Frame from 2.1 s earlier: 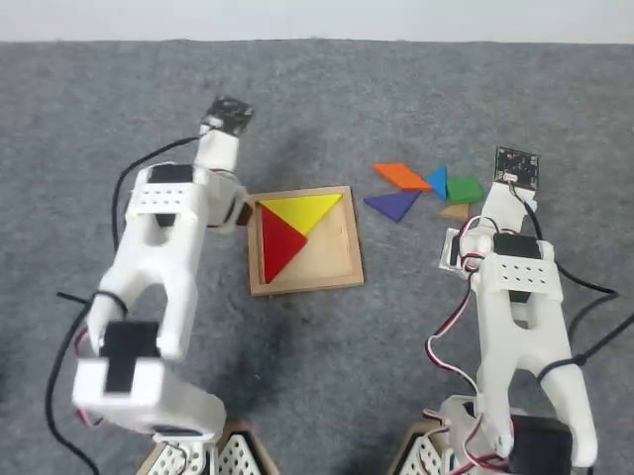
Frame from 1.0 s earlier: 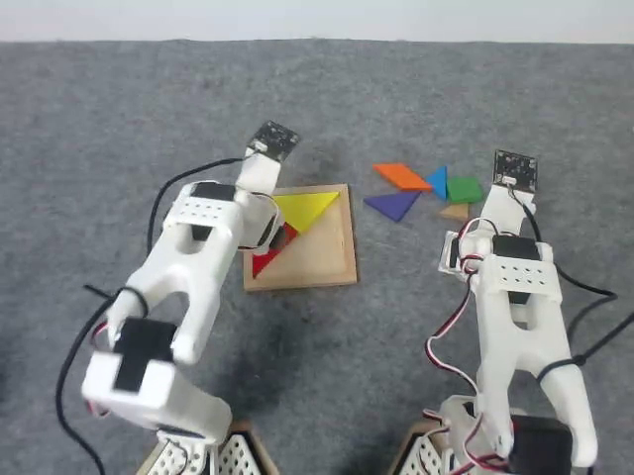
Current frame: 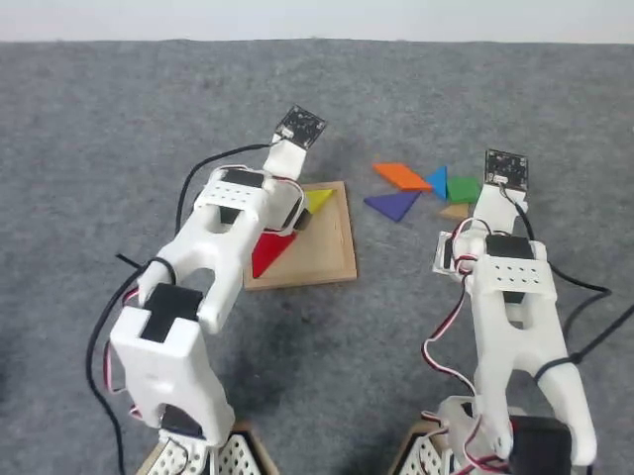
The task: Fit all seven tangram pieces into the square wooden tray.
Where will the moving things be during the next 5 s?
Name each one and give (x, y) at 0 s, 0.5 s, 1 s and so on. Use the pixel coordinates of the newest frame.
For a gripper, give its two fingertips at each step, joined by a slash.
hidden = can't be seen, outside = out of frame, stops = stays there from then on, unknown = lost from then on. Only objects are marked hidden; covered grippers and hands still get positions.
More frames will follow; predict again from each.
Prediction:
square wooden tray: (296, 236) (296, 236) (298, 237) (302, 250) (305, 263) (307, 270) stops
large red triangle: (270, 237) (270, 237) hidden hidden hidden (277, 266) stops
large yellow triangle: (295, 206) (295, 206) (297, 208) (303, 220) (308, 233) (311, 240) stops
orange parallelogram: (402, 177) (402, 177) (402, 177) (402, 177) (402, 177) (405, 178) (412, 179) (419, 181) (453, 157) (495, 237) (531, 290)
left gripper: (269, 215)/(280, 220) (266, 230)/(277, 235) (278, 251)/(289, 257) (252, 251)/(264, 254) (227, 250)/(238, 251) (211, 250)/(223, 250) stops
right gripper: (470, 266)/(481, 268) (470, 266)/(481, 268) (470, 266)/(481, 268) (459, 244)/(473, 245) (448, 222)/(465, 221) (438, 205)/(457, 202) (428, 195)/(450, 189) (419, 185)/(442, 177) (446, 160)/(469, 154) (486, 234)/(509, 233) (523, 284)/(546, 291)

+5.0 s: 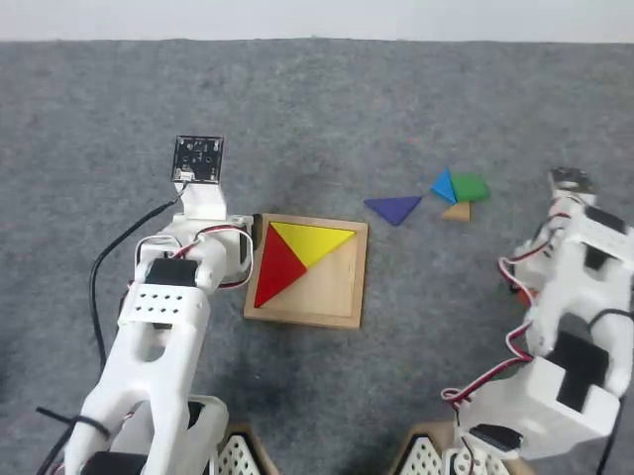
orange parallelogram: (531, 290) (536, 290) (528, 295) (523, 301) (526, 304) (531, 304) hidden hidden hidden (575, 334) (575, 334)
right gripper: (523, 284)/(546, 291) (528, 284)/(551, 292) (519, 277)/(544, 282) (500, 278)/(525, 279) (513, 289)/(536, 292) (531, 293)/(550, 300) (514, 294)/(533, 299) (528, 304)/(547, 311) (557, 327)/(576, 337) (557, 313)/(580, 323) (557, 305)/(584, 312)

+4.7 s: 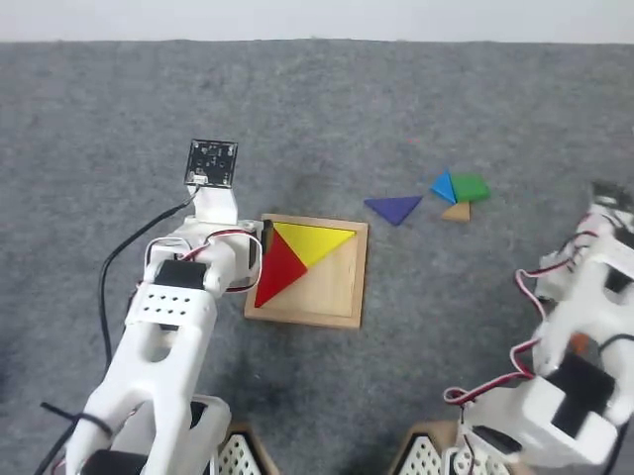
orange parallelogram: (575, 334) (575, 334) (577, 331) (533, 298) (489, 266) (409, 250) (355, 253) (344, 255) (343, 258) stops
right gripper: (554, 304)/(579, 314) (559, 306)/(588, 312) (565, 327)/(587, 326) (522, 294)/(545, 292) (480, 262)/(502, 258) (399, 246)/(421, 240) (346, 245)/(368, 248) (357, 237)/(379, 243) (391, 225)/(415, 230) (426, 214)/(451, 217) (467, 198)/(491, 196)

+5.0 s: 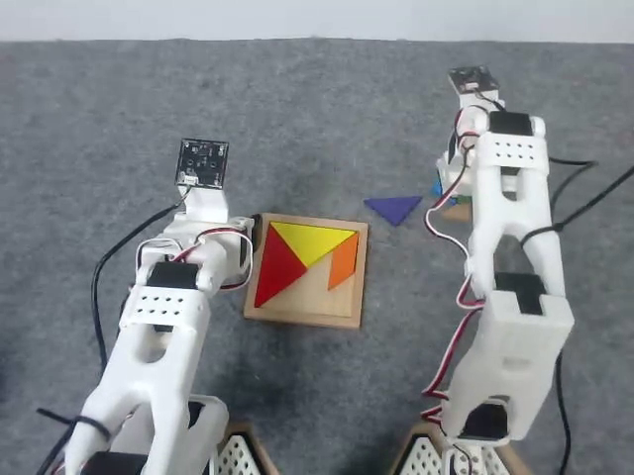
small tan triangle: (458, 212) (458, 212) (461, 214) (475, 223) (475, 246) (472, 250) (472, 242) (472, 241) (473, 236) (475, 231) hidden
right gripper: (467, 198)/(491, 196) (455, 202)/(479, 198) (464, 211)/(486, 209) (474, 221)/(495, 221) (474, 239)/(495, 240) (466, 244)/(489, 249) (461, 243)/(484, 250) (460, 240)/(484, 248) (463, 232)/(485, 240) (470, 224)/(490, 232) (464, 223)/(482, 230)

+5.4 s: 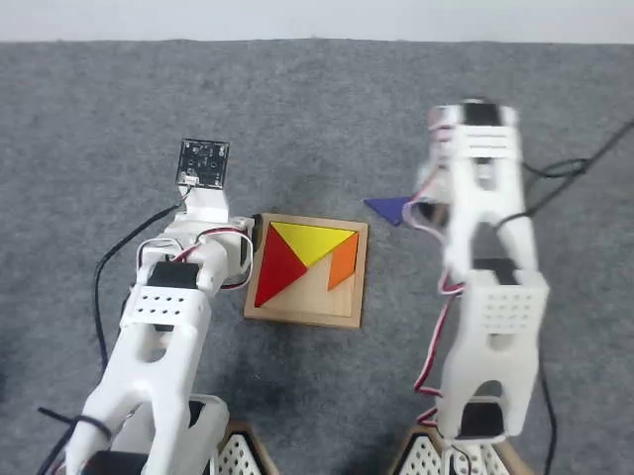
left gripper: (212, 256)/(224, 256) (145, 238)/(157, 237) (121, 252)/(133, 249) (123, 250)/(135, 247) (126, 248)/(138, 245) stops
right gripper: (444, 219)/(462, 223) (337, 230)/(355, 227) (315, 262)/(333, 260) (310, 263)/(328, 261) (305, 263)/(323, 261) (305, 261)/(323, 259) (327, 249)/(344, 249) (330, 247)/(347, 241) (317, 238)/(334, 233) (310, 250)/(328, 243) (317, 236)/(335, 232)

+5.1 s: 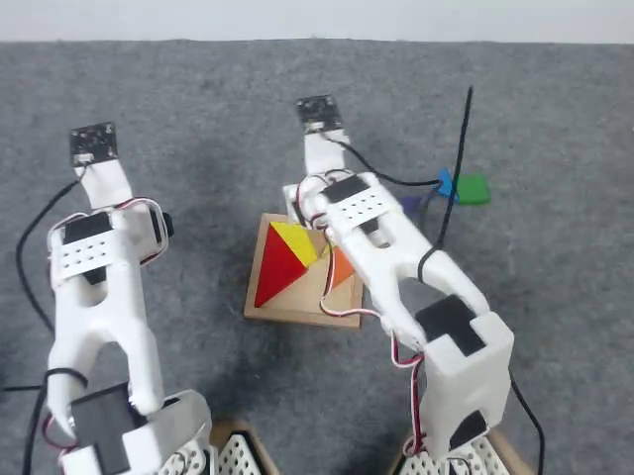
square wooden tray: (307, 270) (308, 273) (307, 281) (307, 283) (307, 283) (307, 283) (307, 283) (304, 291) stops
large red triangle: (277, 266) (277, 270) (276, 281) (275, 284) (275, 284) (275, 284) (275, 284) (275, 292) stops
large yellow triangle: (311, 240) (311, 244) (309, 254) (308, 257) stops
orange parallelogram: (343, 261) (342, 275) (342, 283) (342, 285) (342, 285) (342, 285) (342, 285) hidden (339, 290) stops
small tan triangle: (321, 240) hidden hidden hidden hidden hidden hidden hidden (321, 281) stops
right gripper: (318, 234)/(336, 230) (311, 249)/(328, 244) (304, 251)/(320, 246) (312, 257)/(328, 251) (323, 265)/(338, 259) (311, 273)/(327, 267) (313, 280)/(328, 273) (324, 302)/(339, 295) (356, 304)/(371, 297) (359, 296)/(374, 290) (354, 285)/(369, 279)

